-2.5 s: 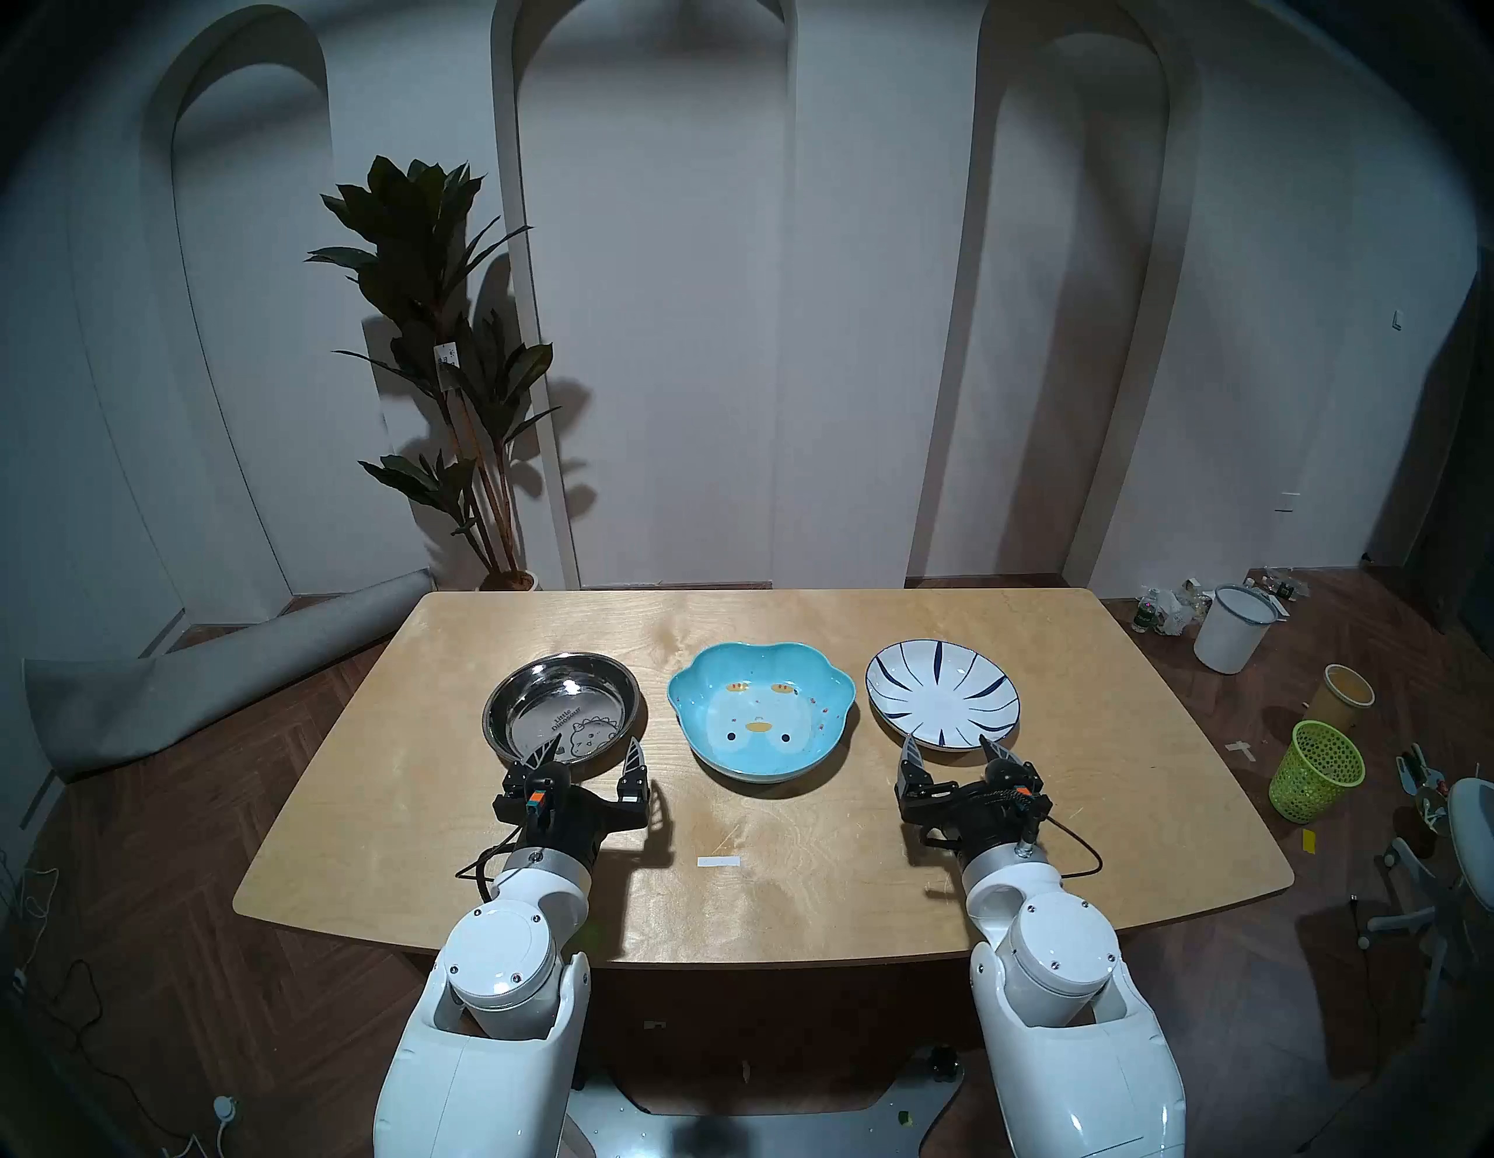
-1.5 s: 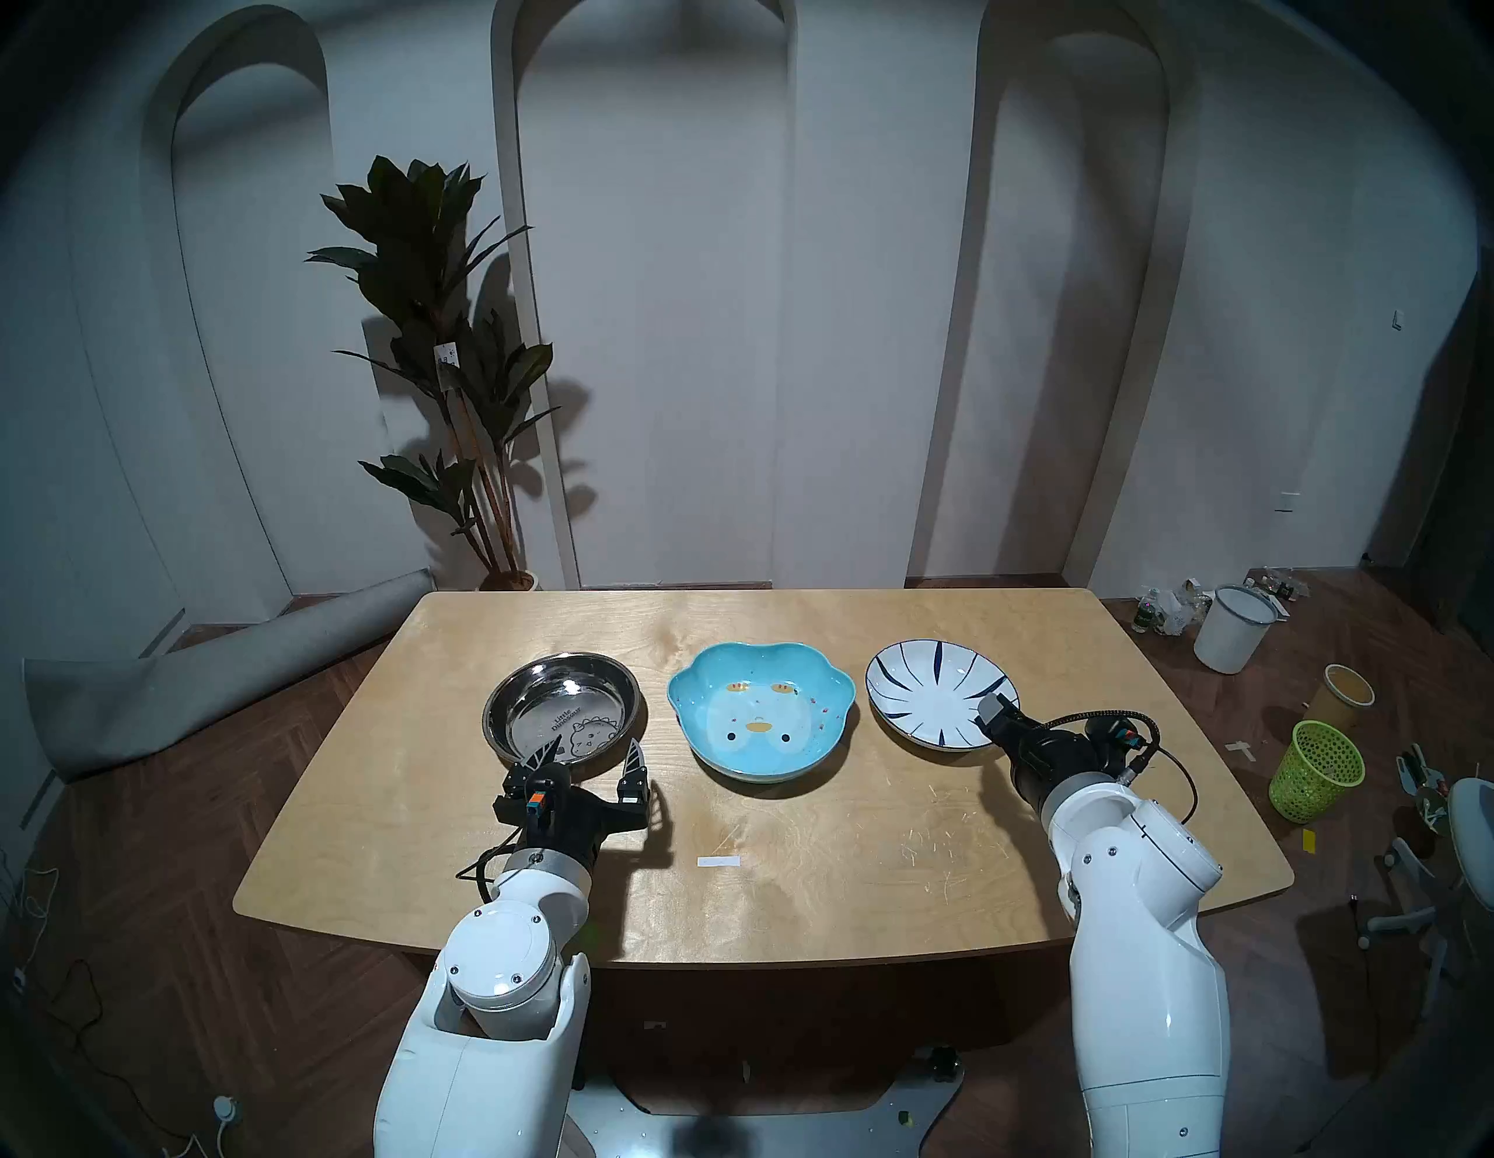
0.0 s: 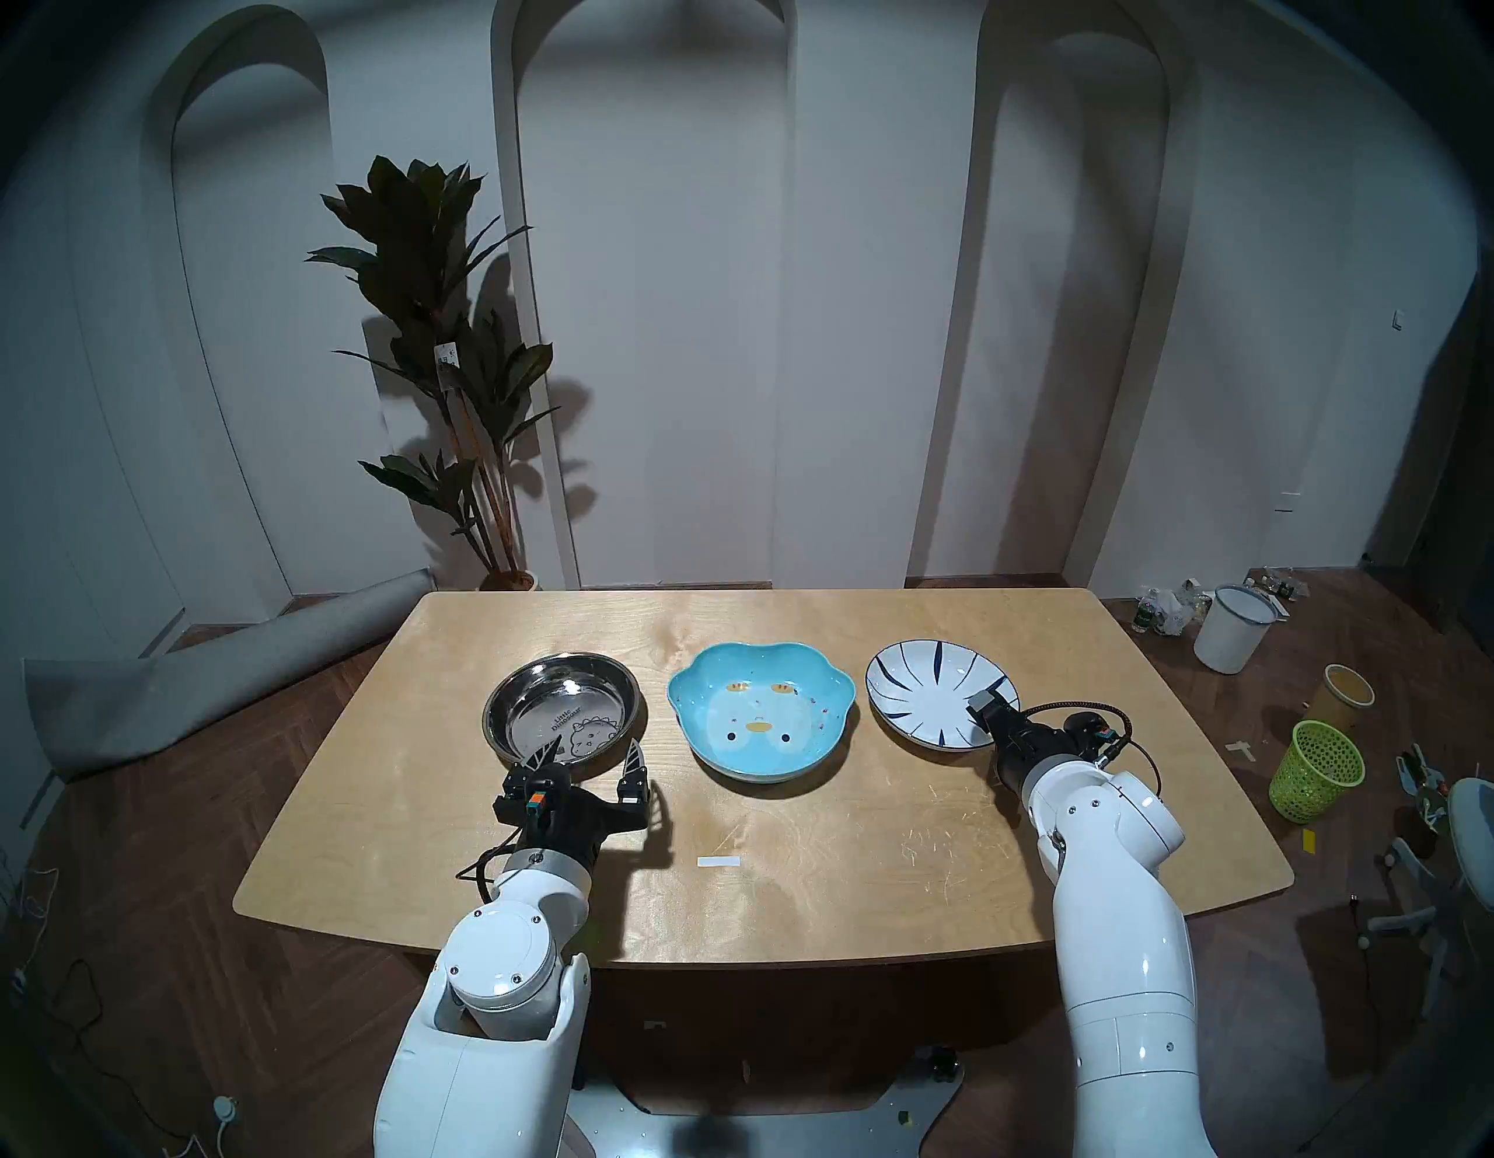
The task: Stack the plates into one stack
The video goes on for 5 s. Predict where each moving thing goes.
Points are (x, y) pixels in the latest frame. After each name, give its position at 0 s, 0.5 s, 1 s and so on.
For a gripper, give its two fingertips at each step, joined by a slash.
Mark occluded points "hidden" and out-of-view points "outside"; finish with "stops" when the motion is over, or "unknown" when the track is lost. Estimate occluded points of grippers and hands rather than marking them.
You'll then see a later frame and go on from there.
white plate with dark stripes: (943, 693) (942, 693) (941, 693) (924, 693) (934, 700) (947, 699) (955, 693) (952, 679) (913, 649) (845, 637) (802, 640)
robot's right gripper: (1001, 738)/(966, 695) (988, 730)/(954, 687) (983, 724)/(956, 693) (972, 713)/(968, 708) (987, 714)/(985, 711) (999, 712)/(998, 709) (1008, 708)/(1008, 705) (999, 693)/(999, 690) (958, 656)/(957, 653) (886, 637)/(885, 634) (849, 638)/(848, 635)

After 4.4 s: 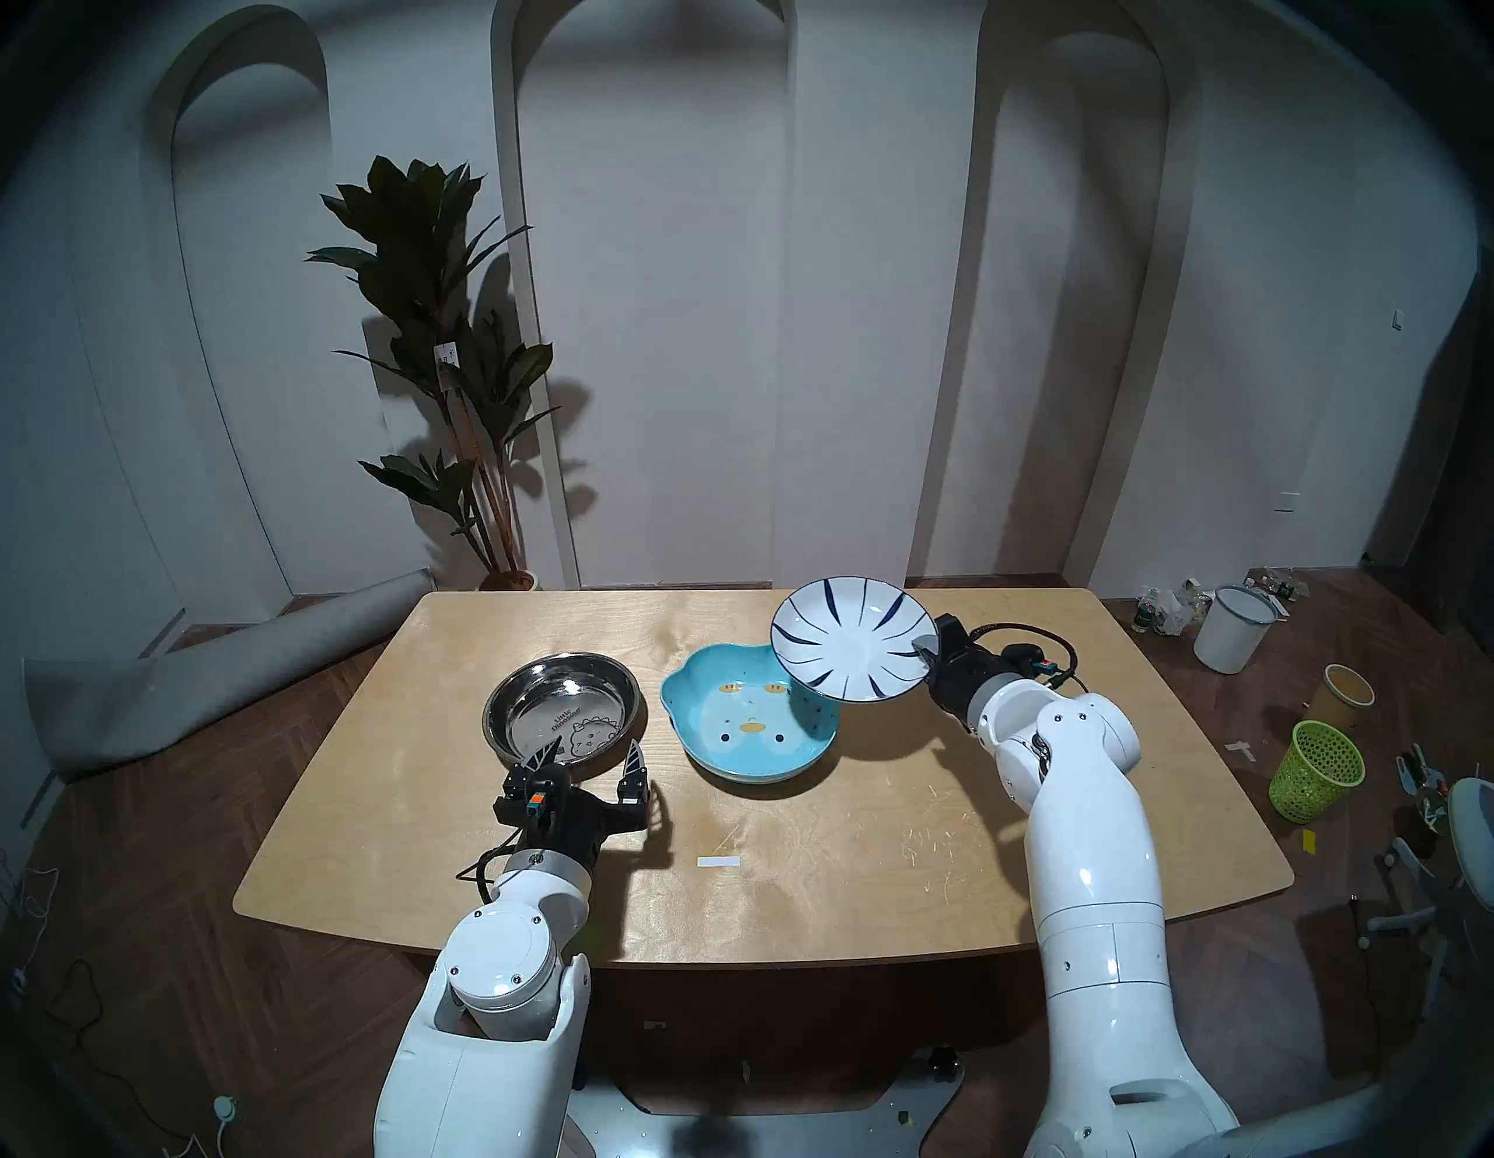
white plate with dark stripes: (854, 637) (805, 637) (790, 649) (775, 663) (761, 678) (753, 689) (755, 699) (763, 712) stops
robot's right gripper: (899, 639)/(898, 636) (855, 637)/(854, 634) (839, 648)/(837, 645) (824, 660)/(822, 657) (813, 676)/(811, 673) (804, 683)/(802, 680) (807, 685)/(800, 674) (823, 675)/(793, 631) (859, 628)/(824, 586) (914, 636)/(863, 614) (1008, 621)/(950, 613)

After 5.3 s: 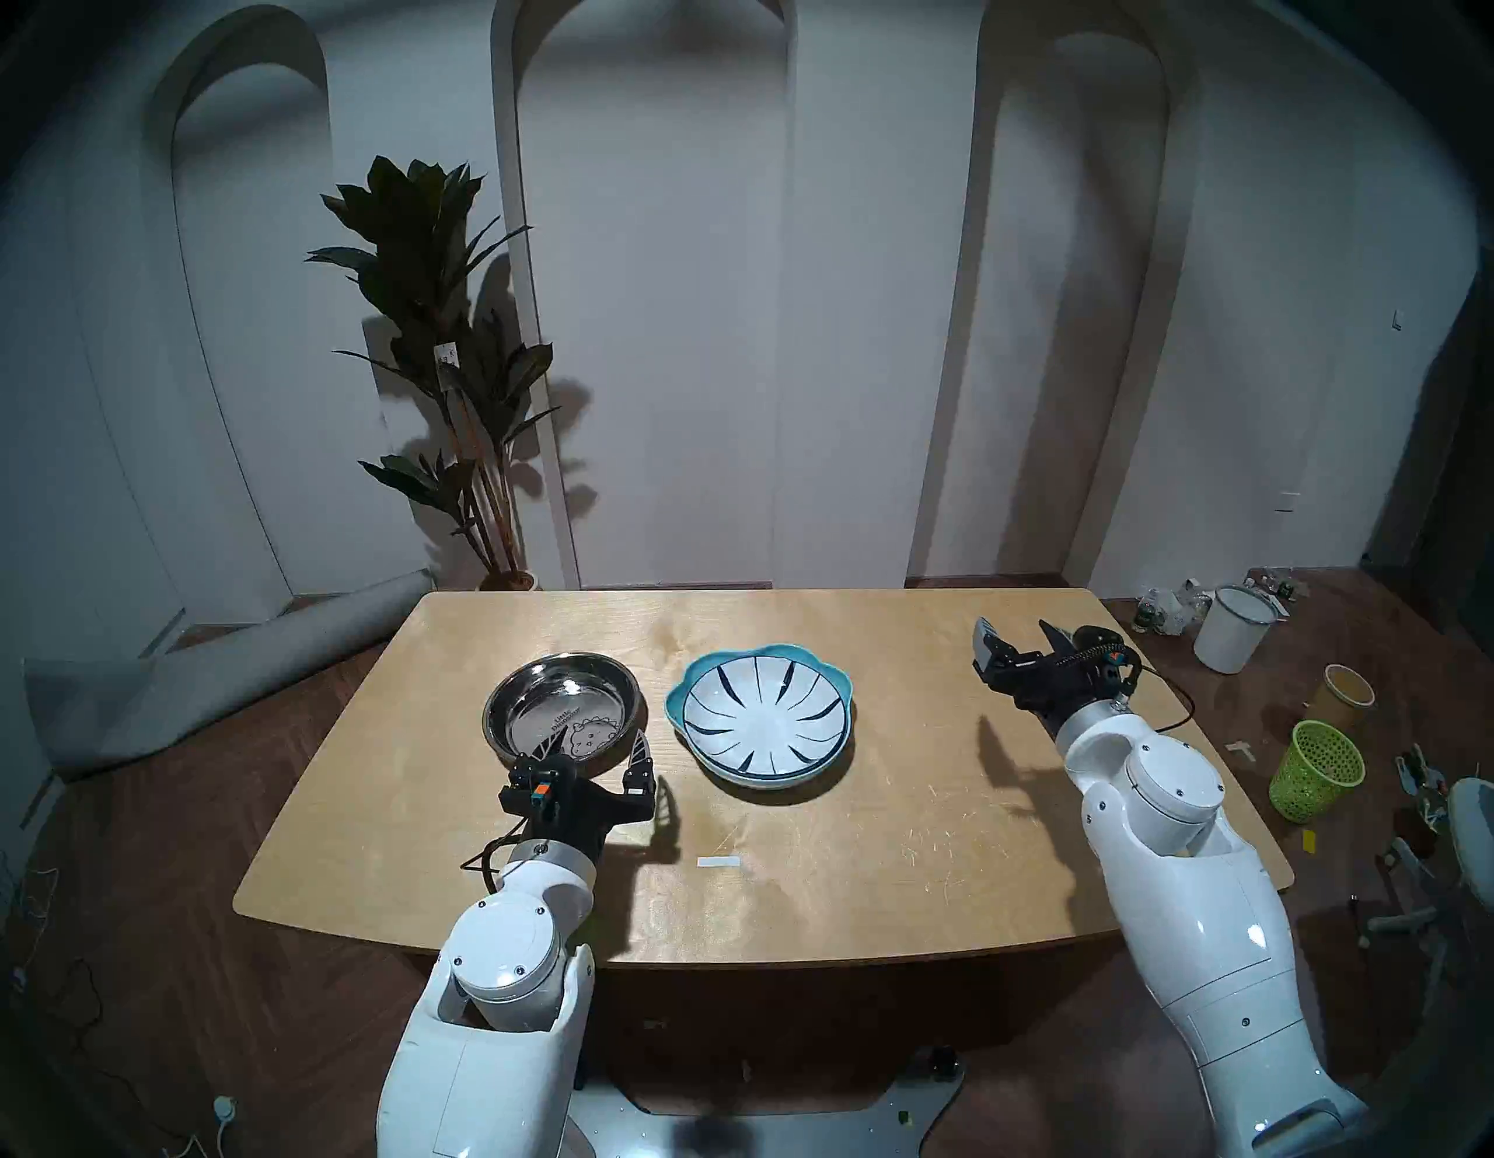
stainless steel plate: (563, 712) (563, 712) (563, 712) (563, 712) (587, 705) (602, 705) (593, 696) (609, 667) (672, 657) (708, 678) (733, 694)
robot's left gripper: (559, 730)/(629, 732) (489, 717)/(557, 703) (476, 751)/(527, 718) (495, 750)/(539, 713) (513, 748)/(552, 717) (538, 725)/(540, 723) (524, 701)/(525, 700) (536, 668)/(537, 667) (604, 646)/(605, 645) (637, 671)/(639, 670) (661, 686)/(662, 686)
robot's right gripper: (1031, 621)/(974, 619) (1056, 633)/(1001, 632) (1088, 631)/(1034, 629) (1106, 621)/(1052, 617) (1121, 615)/(1068, 609) (1132, 611)/(1079, 603) (1122, 613)/(1069, 607) stops

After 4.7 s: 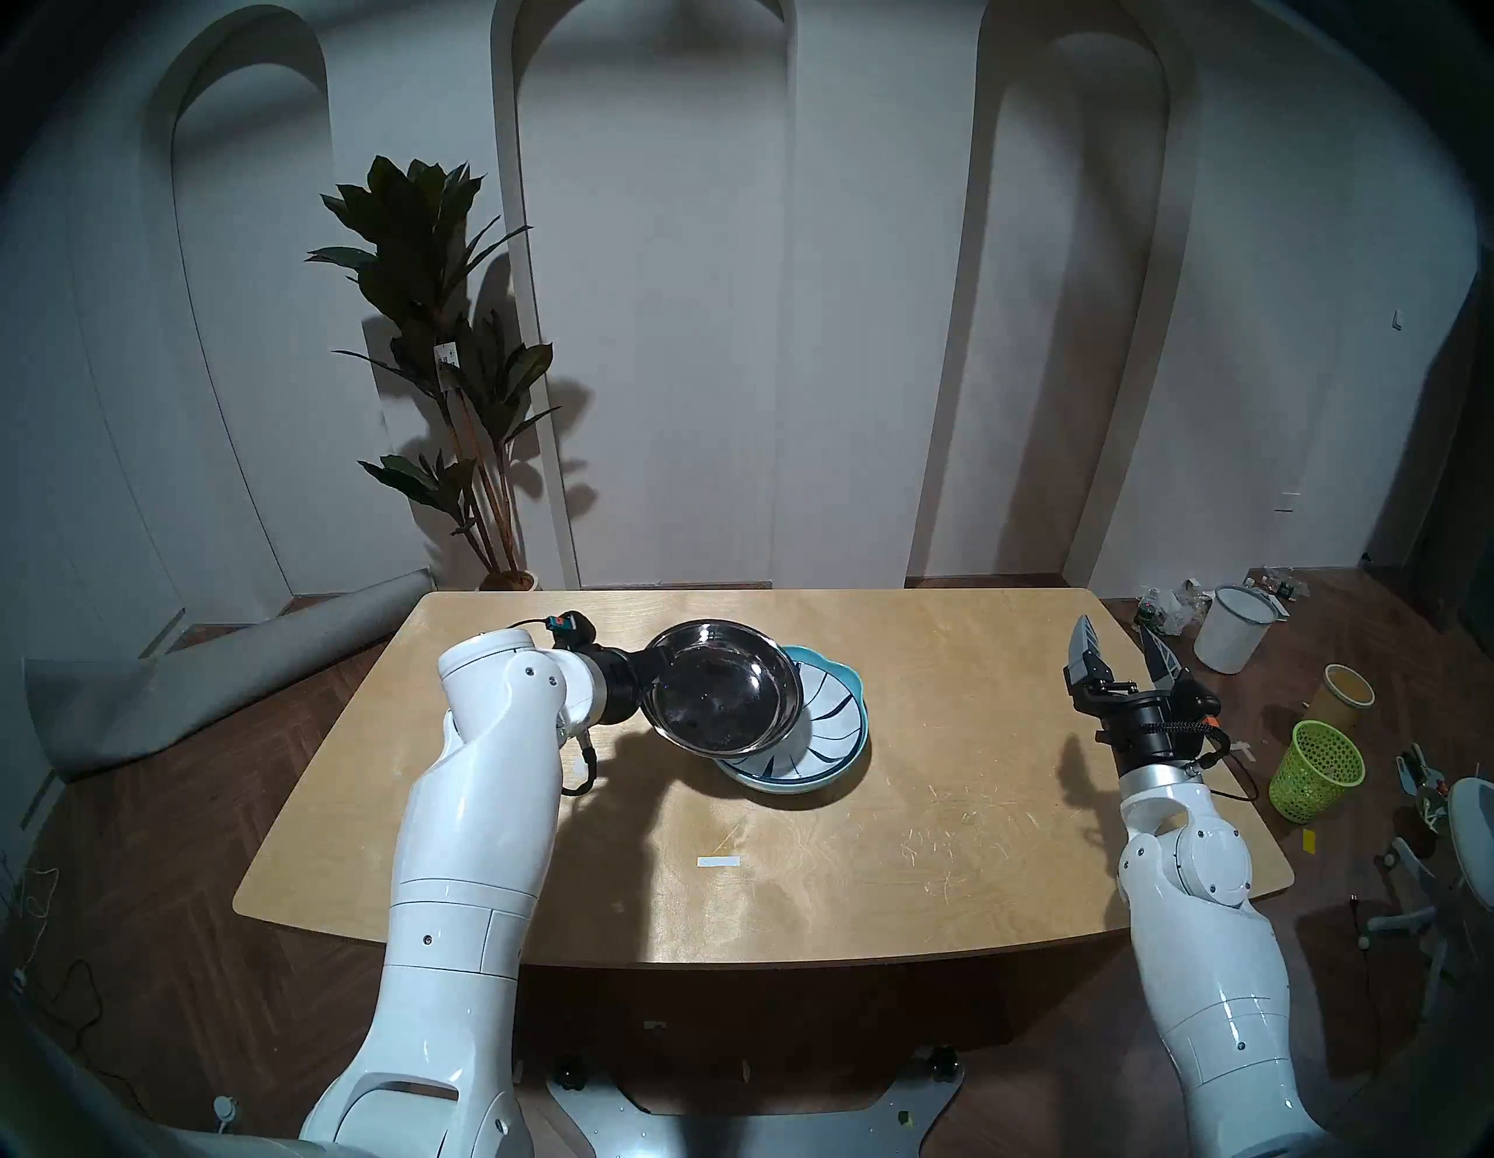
stainless steel plate: (719, 689) (742, 698) (787, 705) (785, 705) (781, 708) stops
robot's left gripper: (648, 680)/(650, 679) (673, 687)/(675, 687) (717, 688)/(719, 687) (719, 691)/(721, 691) (715, 693)/(717, 693) (698, 694)/(750, 676) (675, 629)/(735, 618) (611, 612)/(677, 617) (538, 579)/(605, 593) (527, 581)/(591, 592) (533, 567)/(598, 578)
robot's right gripper: (1128, 622)/(1072, 613) (1123, 626)/(1064, 616) (1131, 627)/(1072, 616) (1140, 635)/(1082, 623) (1141, 633)/(1083, 621) (1140, 629)/(1081, 617) (1134, 626)/(1075, 615) (1092, 615)/(1033, 610) (1058, 620)/(998, 619) (1046, 616)/(984, 616) (1049, 611)/(987, 610)

